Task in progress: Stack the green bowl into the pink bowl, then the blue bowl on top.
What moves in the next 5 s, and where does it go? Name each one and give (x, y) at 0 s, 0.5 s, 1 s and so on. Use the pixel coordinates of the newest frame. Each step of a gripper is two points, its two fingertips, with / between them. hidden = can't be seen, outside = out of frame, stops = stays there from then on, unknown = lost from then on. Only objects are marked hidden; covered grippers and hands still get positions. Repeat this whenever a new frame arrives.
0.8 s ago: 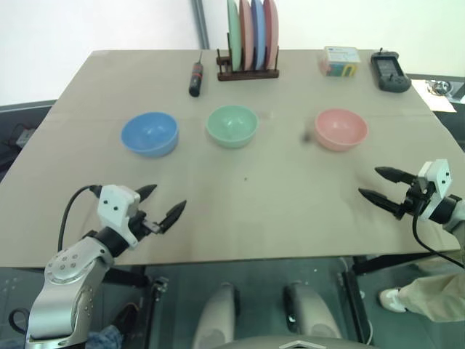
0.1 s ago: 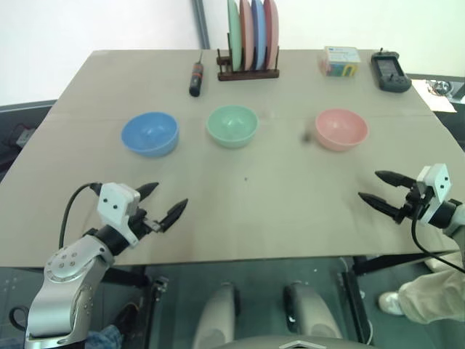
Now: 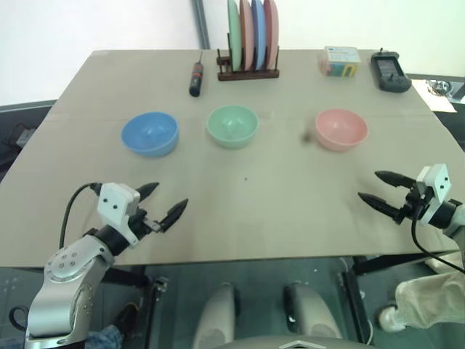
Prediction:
pink bowl: (341, 129) (341, 129) (341, 129) (343, 128) (325, 130) (281, 152) (269, 171) (268, 172) (265, 169) (270, 174) (278, 177)
green bowl: (232, 127) (232, 127) (232, 127) (232, 127) (232, 127) (232, 127) (232, 127) (228, 127) (226, 127) (231, 115) (247, 108)
blue bowl: (150, 135) (150, 135) (150, 135) (150, 135) (150, 135) (150, 135) (150, 135) (144, 135) (142, 136) (140, 137) (145, 135)
left gripper: (159, 182)/(188, 198) (160, 183)/(189, 199) (167, 180)/(195, 198) (176, 177)/(202, 199) (181, 177)/(206, 201) (185, 175)/(208, 200) (183, 164)/(206, 188) (170, 155)/(195, 176) (132, 177)/(166, 191) (116, 183)/(154, 196) (129, 170)/(164, 186)
right gripper: (374, 172)/(357, 193) (372, 162)/(355, 183) (358, 139)/(342, 162) (341, 131)/(329, 149) (320, 142)/(312, 153) (282, 162)/(278, 180) (262, 139)/(259, 170) (237, 104)/(229, 140) (223, 125)/(219, 146) (222, 130)/(220, 143) (250, 130)/(245, 142)

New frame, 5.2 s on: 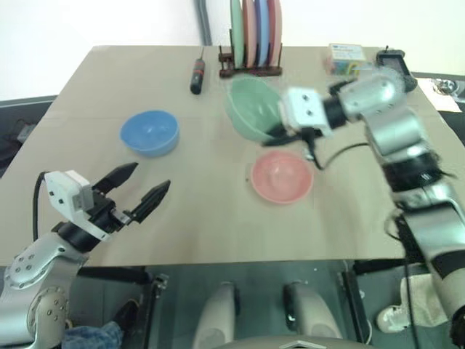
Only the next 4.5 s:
pink bowl: (281, 177) (279, 177) (282, 177) (285, 177) (286, 177) (287, 177) (288, 177) (286, 169) (281, 167) (280, 167)
green bowl: (256, 108) (274, 140) (280, 158) (285, 176) (286, 176) (287, 175) (288, 175) (290, 159) (282, 155) (280, 156)
blue bowl: (150, 133) (147, 133) (149, 130) (150, 128) (189, 119) (234, 108) (281, 121) (292, 141) (282, 146) (279, 146)
left gripper: (138, 163)/(171, 180) (153, 154)/(181, 171) (165, 146)/(188, 162) (177, 138)/(196, 153) (206, 133)/(219, 147) (239, 125)/(248, 138) (271, 142)/(277, 155) (285, 117)/(283, 151) (210, 140)/(222, 165) (149, 156)/(173, 173)
right gripper: (267, 133)/(262, 144) (307, 137)/(298, 153) (342, 121)/(326, 143) (376, 106)/(355, 133) (377, 106)/(355, 133) (374, 106)/(353, 133) (371, 104)/(350, 132) (366, 106)/(346, 134) (370, 136)/(353, 161) (370, 150)/(356, 174)

